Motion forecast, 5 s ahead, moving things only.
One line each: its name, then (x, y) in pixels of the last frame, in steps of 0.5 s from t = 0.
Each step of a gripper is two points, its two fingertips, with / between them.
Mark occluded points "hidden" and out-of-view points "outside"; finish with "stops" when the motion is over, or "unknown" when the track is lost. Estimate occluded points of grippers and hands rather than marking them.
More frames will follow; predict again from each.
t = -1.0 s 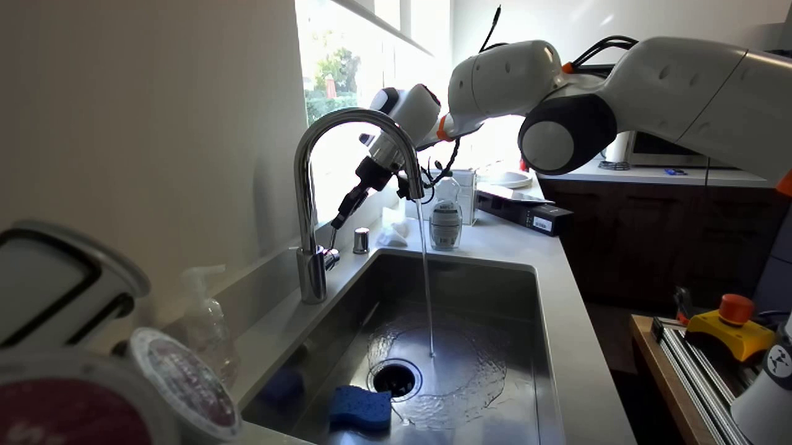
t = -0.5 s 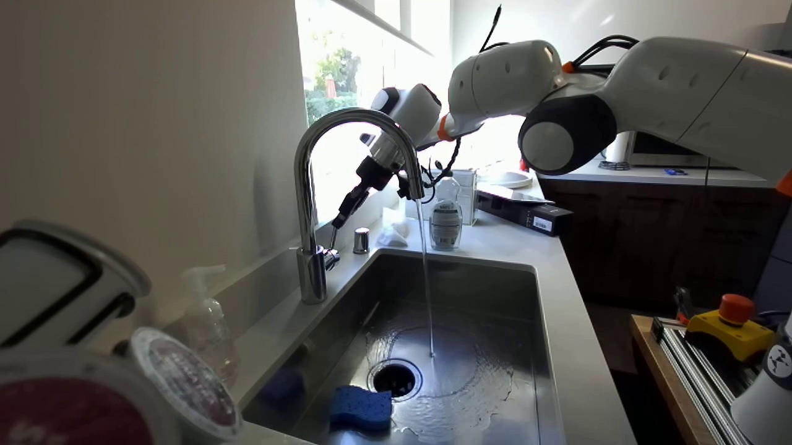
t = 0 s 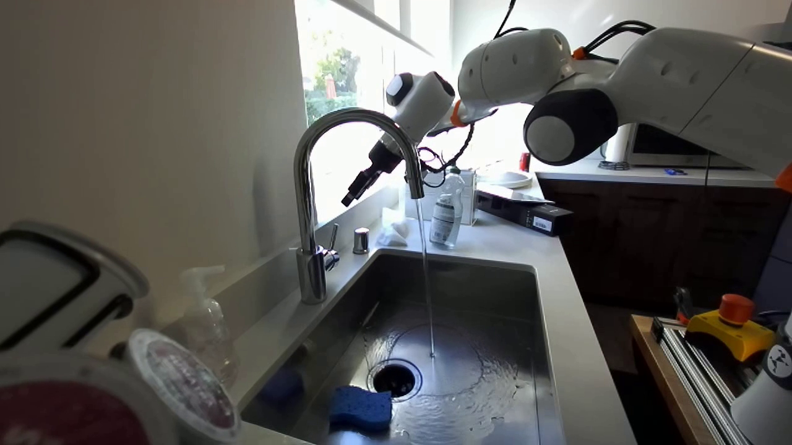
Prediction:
gripper: (355, 198)/(346, 205) (359, 190)/(347, 199) (354, 182)/(341, 190) (346, 170)/(333, 176) (342, 152)/(330, 157) (344, 135)/(333, 139) (372, 132)/(364, 138) (401, 155)/(402, 163) (441, 165)/(447, 171) (466, 161)/(475, 166) (472, 166)/(485, 173)

